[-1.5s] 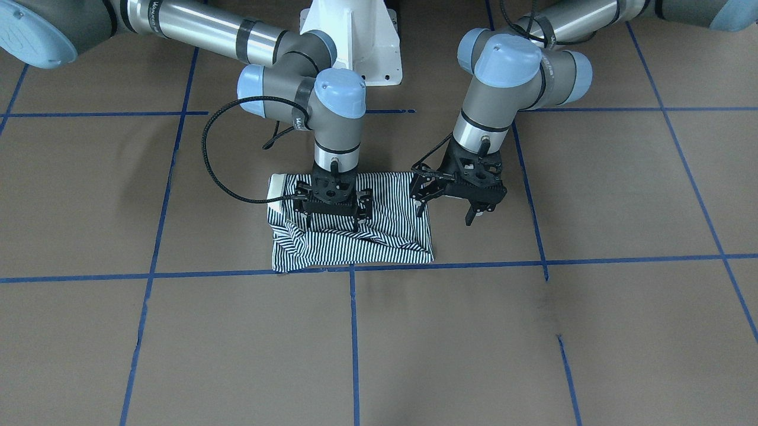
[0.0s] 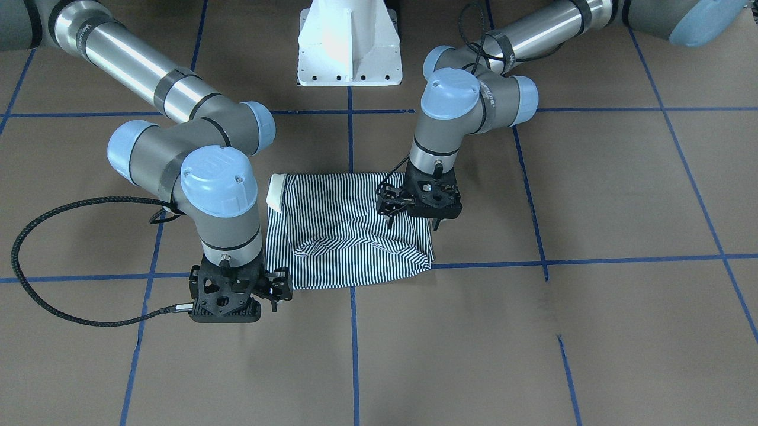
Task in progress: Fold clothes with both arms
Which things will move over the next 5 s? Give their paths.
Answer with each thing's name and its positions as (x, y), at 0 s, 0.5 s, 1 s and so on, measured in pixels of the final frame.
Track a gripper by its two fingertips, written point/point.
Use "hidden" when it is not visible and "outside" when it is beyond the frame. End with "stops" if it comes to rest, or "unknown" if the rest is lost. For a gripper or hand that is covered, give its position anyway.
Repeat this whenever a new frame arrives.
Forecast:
robot's left gripper: (433, 229)/(391, 227) (426, 229)/(385, 228) (432, 242)/(391, 242) (458, 281)/(416, 283) (492, 305)/(446, 299) (511, 310)/(464, 301) stops
robot's right gripper: (273, 308)/(221, 308) (273, 307)/(220, 307) (272, 306)/(220, 306) (276, 304)/(224, 304) (317, 278)/(269, 276) (329, 262)/(304, 257) (314, 257)/(301, 253) (314, 246)/(297, 241) (315, 246)/(297, 240) (318, 257)/(298, 250) (318, 263)/(300, 256)

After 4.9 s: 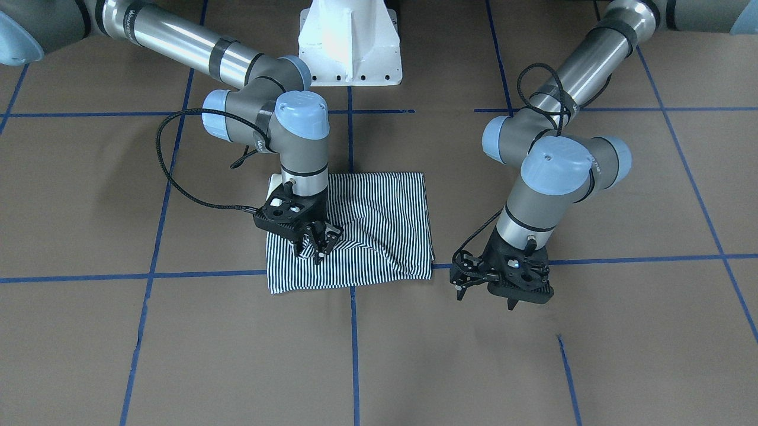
robot's left gripper: (507, 307)/(461, 298) (502, 303)/(457, 295) (494, 298)/(449, 290) (497, 276)/(451, 267) (542, 211)/(491, 198) (667, 179)/(609, 168) (741, 166)/(685, 165) outside outside outside outside
robot's right gripper: (318, 263)/(299, 256) (304, 264)/(303, 264) (289, 275)/(288, 275) (296, 283)/(263, 274) (158, 253)/(100, 255) outside outside outside outside stops

